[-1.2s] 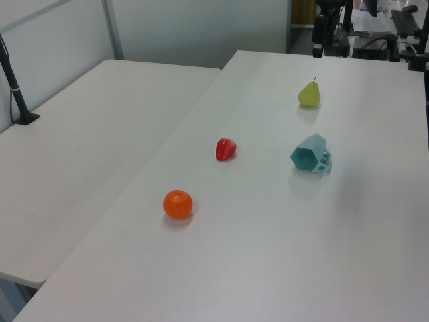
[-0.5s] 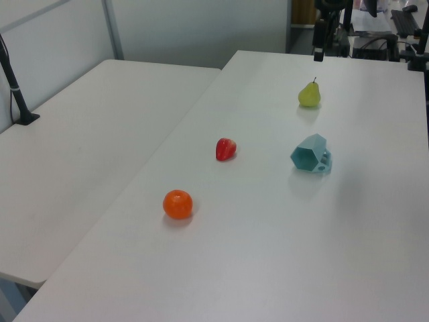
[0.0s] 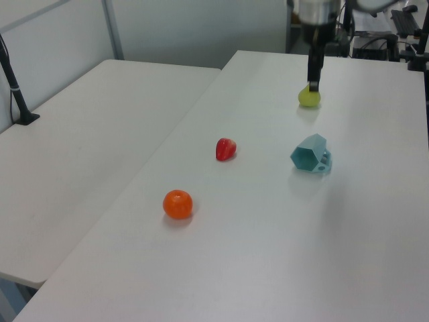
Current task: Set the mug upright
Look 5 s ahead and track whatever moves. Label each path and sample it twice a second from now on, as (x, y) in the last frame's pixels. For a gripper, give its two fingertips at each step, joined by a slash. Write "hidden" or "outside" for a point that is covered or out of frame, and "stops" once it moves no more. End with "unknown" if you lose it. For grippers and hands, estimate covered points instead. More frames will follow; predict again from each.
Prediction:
teal hexagonal mug: (311, 154) (311, 154) (311, 154) (312, 149) (312, 142) (316, 122) (303, 136) (292, 152) (286, 162) stops
gripper: (318, 69)/(314, 89) (310, 109)/(306, 137) (309, 128)/(304, 157) (314, 130)/(311, 155) (315, 129)/(314, 131) (320, 106)/(320, 107) (298, 122)/(298, 123) (288, 146)/(288, 146) (280, 153)/(280, 154) (278, 147)/(281, 155) (296, 100)/(294, 117)

